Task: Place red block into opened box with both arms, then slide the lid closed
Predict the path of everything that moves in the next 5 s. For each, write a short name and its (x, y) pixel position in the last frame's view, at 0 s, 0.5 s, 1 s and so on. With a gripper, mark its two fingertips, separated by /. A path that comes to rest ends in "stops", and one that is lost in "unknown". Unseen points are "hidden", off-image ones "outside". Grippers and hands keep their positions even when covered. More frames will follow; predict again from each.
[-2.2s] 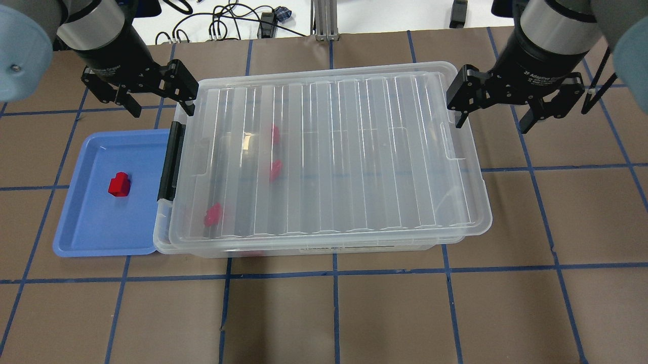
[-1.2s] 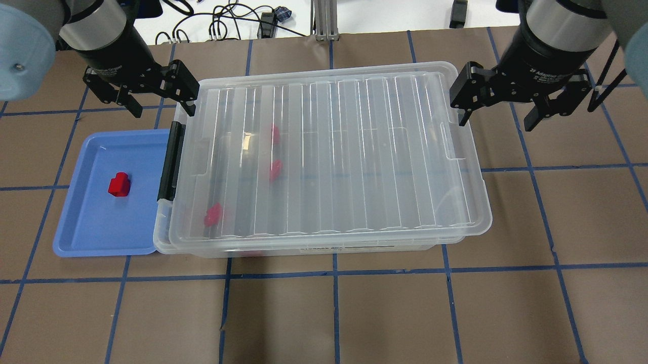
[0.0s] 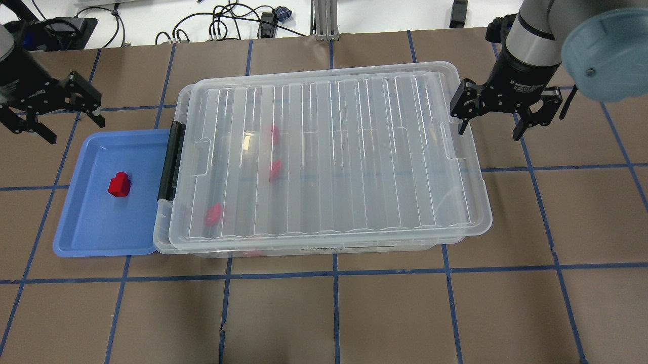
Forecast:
red block: (119, 185) (119, 185) (119, 185) (119, 185) (118, 186) (116, 186) (110, 156) (109, 120) (167, 118) (222, 151) (221, 166)
clear plastic lid: (328, 157) (329, 157) (330, 157) (331, 157) (352, 156) (375, 155) (392, 154) (408, 153) stops
robot's left gripper: (57, 139)/(102, 124) (60, 165)/(95, 153) (84, 174)/(115, 171) (99, 179)/(129, 178) (100, 189)/(130, 189) (109, 190)/(127, 190) (97, 168)/(110, 168) (105, 127)/(120, 126) (186, 132)/(202, 129) (222, 160)/(237, 157) (217, 172)/(231, 169)
robot's right gripper: (462, 130)/(512, 135) (460, 140)/(507, 146) (457, 145)/(502, 150) (468, 142)/(513, 148) (485, 139)/(530, 143) (508, 137)/(554, 139) (530, 136)/(576, 137) (539, 133)/(585, 133) (542, 132)/(588, 131) (546, 131)/(593, 129) (561, 114)/(614, 112)

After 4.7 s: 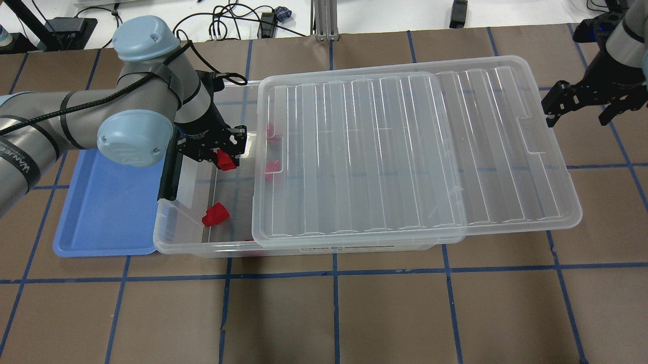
red block: (225, 159) (218, 172) (226, 183) (232, 191) stops
clear plastic lid: (413, 153) (413, 153) (411, 152) (410, 152) (410, 152) (410, 152) (410, 152) (410, 152) (410, 152) (409, 152) (400, 152)
robot's left gripper: (222, 165)/(236, 162) (215, 178)/(229, 176) (222, 187)/(236, 185) (227, 196)/(242, 194) (211, 182)/(246, 177) (195, 152)/(236, 146) (148, 120)/(200, 114) (126, 113)/(182, 113) stops
robot's right gripper: (550, 124)/(598, 123) (569, 109)/(624, 108) (572, 111)/(627, 109) (571, 116)/(624, 114) (574, 118)/(626, 117) (573, 121)/(624, 120) (585, 132)/(635, 132) (576, 134)/(622, 134) (561, 140)/(607, 141) (555, 141)/(600, 142) (542, 140)/(588, 141)

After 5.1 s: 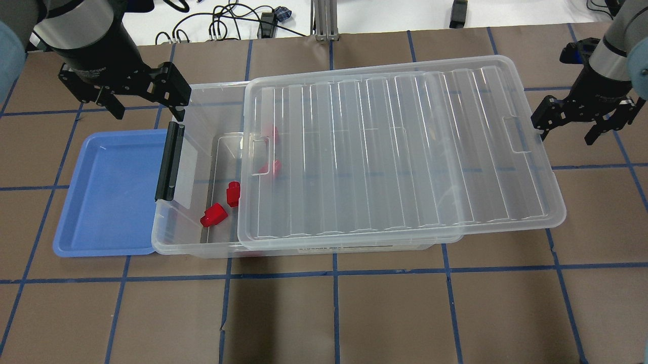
clear plastic lid: (398, 153) (377, 154) (355, 155) (331, 156) stops
robot's right gripper: (538, 139)/(584, 141) (513, 138)/(559, 141) (490, 139)/(536, 142) (478, 140)/(523, 143) (477, 139)/(522, 143) (488, 125)/(539, 129) (488, 126)/(546, 131) (470, 137)/(528, 141) (466, 138)/(524, 143) (468, 140)/(525, 145) (471, 138)/(530, 142)

